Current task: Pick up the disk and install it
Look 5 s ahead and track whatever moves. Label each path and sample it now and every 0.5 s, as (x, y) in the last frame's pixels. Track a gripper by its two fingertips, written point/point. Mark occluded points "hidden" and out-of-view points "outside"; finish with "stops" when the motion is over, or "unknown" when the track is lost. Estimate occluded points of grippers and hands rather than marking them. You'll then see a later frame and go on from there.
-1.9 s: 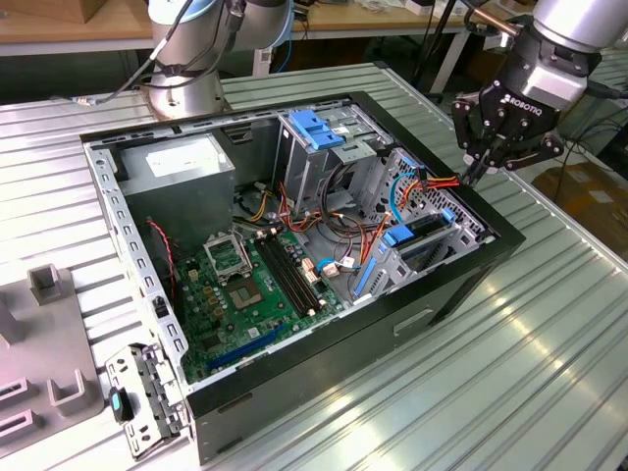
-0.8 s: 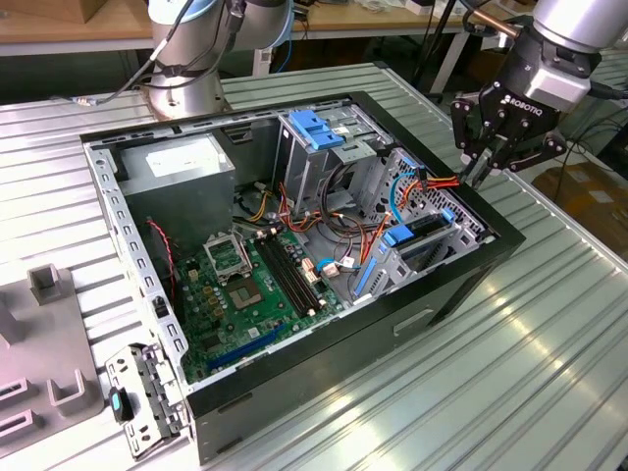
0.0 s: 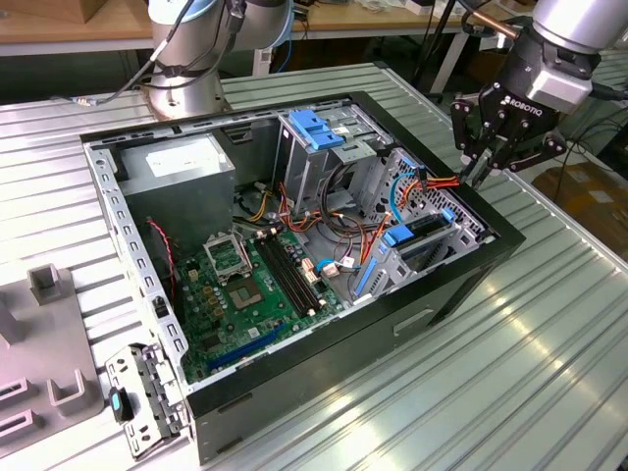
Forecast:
gripper: (464, 177)/(475, 181) (462, 177)/(473, 181) (457, 173)/(468, 177) (454, 171)/(470, 177) (453, 174)/(469, 179) (452, 175)/(468, 179) (452, 176)/(468, 180) (452, 176)/(468, 180) (459, 175)/(464, 176) stops

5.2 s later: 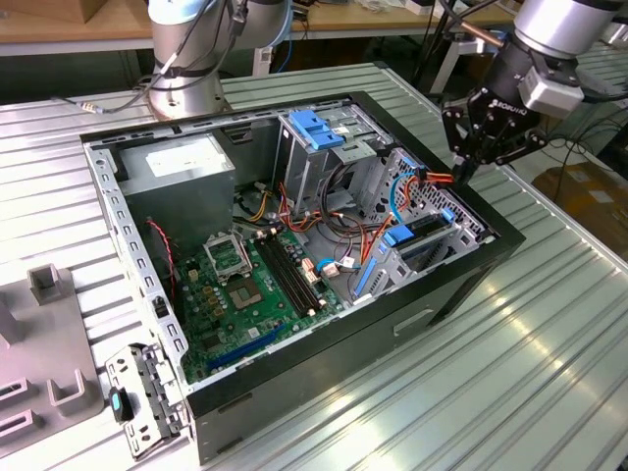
black SATA power connector: (458, 182) (457, 182) (457, 182) (455, 183) (454, 183) (452, 184) (450, 184) (449, 185) stops
gripper: (457, 175)/(462, 176) (456, 176)/(461, 177) (456, 176)/(461, 177) (454, 177)/(459, 179) (453, 178)/(458, 179) (451, 178)/(456, 180) (450, 179)/(455, 181) (449, 179)/(453, 181) stops

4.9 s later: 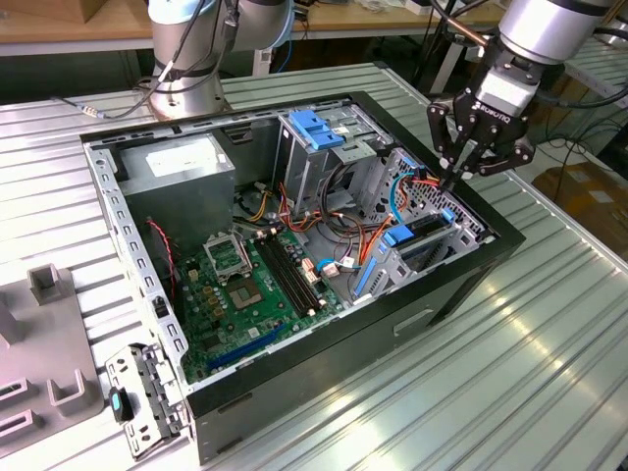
black SATA power connector: (444, 186) (443, 187) (442, 187) (440, 188) (437, 189) (435, 191) (433, 192) (432, 194) (430, 195) (430, 197) (432, 200)
gripper: (445, 181)/(450, 184) (443, 182)/(448, 185) (443, 182)/(448, 185) (443, 183)/(447, 186) (440, 184)/(444, 187) (439, 185)/(443, 188) (438, 186)/(442, 189) (433, 188)/(438, 191) (433, 189)/(436, 193) (433, 191)/(437, 195) (436, 195)/(440, 199)

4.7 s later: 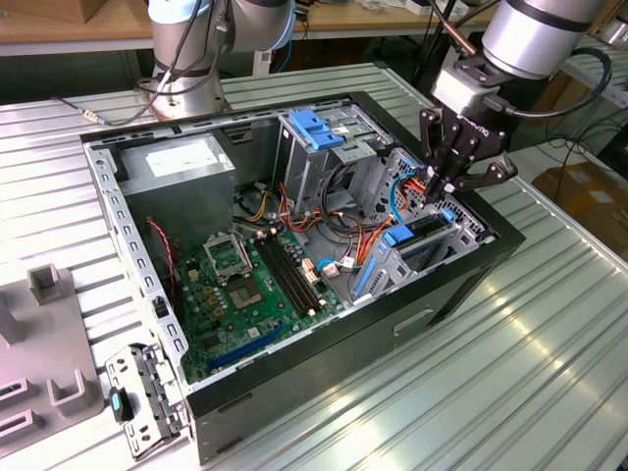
gripper: (434, 193)/(438, 196) (436, 197)/(440, 201) (436, 201)/(439, 204) (436, 203)/(440, 206) stops

